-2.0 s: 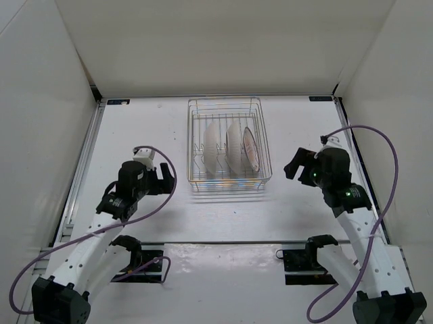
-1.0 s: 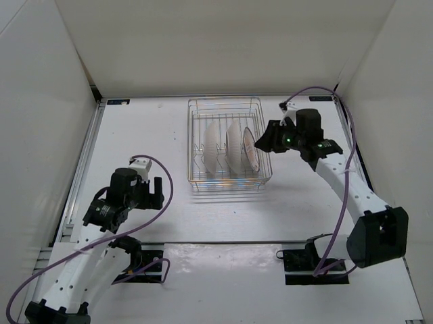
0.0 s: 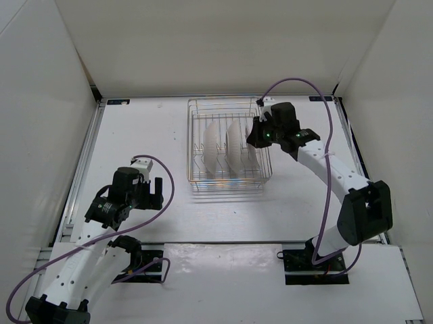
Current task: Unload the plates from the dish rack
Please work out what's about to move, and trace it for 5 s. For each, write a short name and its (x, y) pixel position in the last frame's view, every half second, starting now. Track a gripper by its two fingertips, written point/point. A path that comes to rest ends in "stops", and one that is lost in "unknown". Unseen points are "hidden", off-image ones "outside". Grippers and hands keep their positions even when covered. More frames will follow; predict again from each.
small plate with orange sunburst: (252, 147) (252, 141) (268, 145) (276, 192) (262, 203) (251, 203) (248, 204) (247, 203) (253, 205) (259, 210) (258, 210)
robot's right gripper: (248, 140)/(248, 140) (250, 133)/(250, 133) (282, 128)/(282, 128) (278, 193)/(278, 193) (258, 194)/(258, 194) (249, 196)/(249, 196) (243, 198)/(243, 197) (239, 197)/(239, 197) (239, 211)/(240, 210) (247, 225)/(247, 225) (260, 201)/(280, 196)

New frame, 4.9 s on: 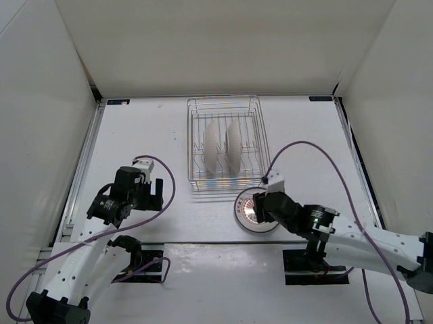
small plate with orange sunburst: (258, 210) (258, 210) (258, 210) (239, 212) (233, 213) stops
robot's right gripper: (254, 207)/(269, 202) (281, 207)/(301, 208) (274, 214)/(283, 214) (261, 212)/(261, 212) (262, 191)/(275, 190) (239, 159)/(251, 155) (230, 153)/(232, 152) (228, 150)/(229, 149) (229, 144)/(229, 144) (229, 144)/(230, 144) (232, 137)/(232, 137)

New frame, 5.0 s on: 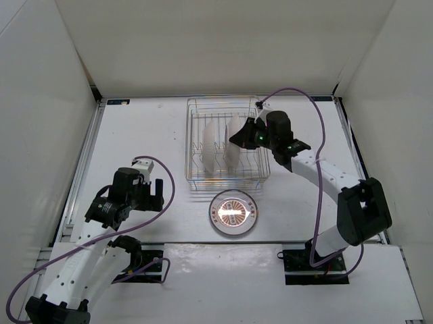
brown-rimmed petal-pattern plate: (233, 142) (237, 136) (251, 120) (301, 157) (310, 182) (308, 189) (305, 189) stops
robot's left gripper: (141, 198)/(162, 201) (141, 198)/(162, 201) (141, 198)/(162, 201) (140, 197)/(162, 199) (140, 198)/(162, 199) (137, 199)/(160, 200) (138, 200)/(160, 200) (143, 195)/(165, 195) (189, 141)/(212, 149) (208, 127)/(226, 139) (205, 132)/(215, 137)
robot's right gripper: (231, 138)/(231, 138) (238, 131)/(239, 131) (246, 114)/(246, 114) (292, 137)/(293, 137) (296, 172)/(296, 172) (285, 177)/(290, 177) (278, 180)/(289, 181) (286, 168)/(303, 170) (304, 197)/(324, 199) stops

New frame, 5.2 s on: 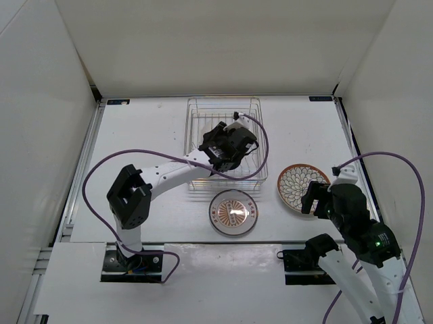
small plate with orange sunburst: (233, 213) (233, 213) (233, 213) (233, 213) (233, 213) (233, 213) (233, 213) (233, 213) (233, 213) (232, 211) (225, 207)
brown-rimmed petal-pattern plate: (206, 147) (212, 143) (226, 136) (214, 132) (193, 129) (182, 141) (171, 178) (156, 207) (172, 234) (216, 248) (268, 232)
wire dish rack: (225, 144) (227, 143) (240, 135) stops
robot's left gripper: (205, 135)/(208, 137) (221, 124)/(222, 125) (229, 119)/(230, 119) (219, 114)/(220, 115) (158, 90)/(160, 90) (175, 114)/(177, 115) (137, 128)/(139, 130) (173, 196)/(174, 198) (169, 209)/(169, 211) (197, 236)/(197, 237) (188, 227)/(188, 227)
robot's right gripper: (303, 198)/(326, 200) (303, 198)/(326, 200) (302, 197)/(326, 200) (302, 197)/(326, 200) (301, 197)/(325, 199) (300, 198)/(322, 199) (299, 197)/(321, 198) (298, 197)/(320, 198) stops

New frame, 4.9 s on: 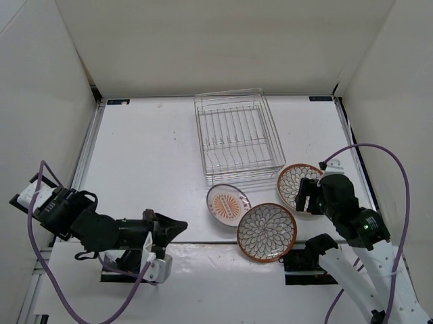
small plate with orange sunburst: (229, 205) (213, 214) stops
brown-rimmed petal-pattern plate: (267, 233) (272, 227) (272, 227) (272, 227) (278, 226) (278, 226) (278, 226) (278, 226) (285, 229) stops
robot's left gripper: (189, 226)/(189, 226) (187, 229)/(187, 229) (198, 253)/(198, 253) (205, 217)/(205, 217) (183, 212)/(183, 212) (175, 219)/(175, 219) stops
robot's right gripper: (296, 198)/(317, 199) (294, 199)/(315, 199) (289, 209)/(310, 213) (286, 218)/(304, 227) (283, 225)/(296, 234) (283, 221)/(298, 230) (292, 216)/(308, 227) (293, 216)/(310, 227) (288, 226)/(299, 234) (290, 206)/(310, 217) (292, 205)/(309, 202)

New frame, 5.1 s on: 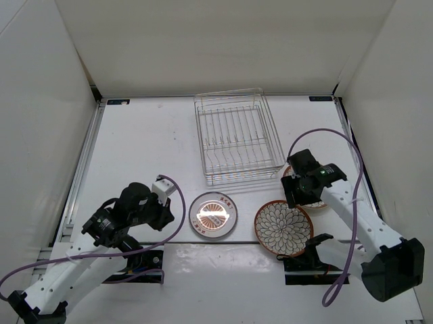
brown-rimmed petal-pattern plate: (310, 184) (310, 184) (310, 184) (310, 184) (310, 183) (311, 182) (314, 176) stops
brown-rimmed petal-pattern plate: (283, 228) (283, 228) (283, 228) (284, 228) (285, 228) (288, 227) (291, 220) (274, 212) (306, 185) (318, 171) (317, 176)
robot's right gripper: (292, 206)/(309, 201) (270, 203)/(283, 201) (259, 221)/(273, 214) (262, 234)/(274, 222) (254, 235)/(266, 222) (260, 235)/(271, 226) (273, 229)/(273, 229) (255, 219)/(255, 219) (283, 181)/(283, 181) (304, 179)/(304, 179) (293, 176)/(293, 176)

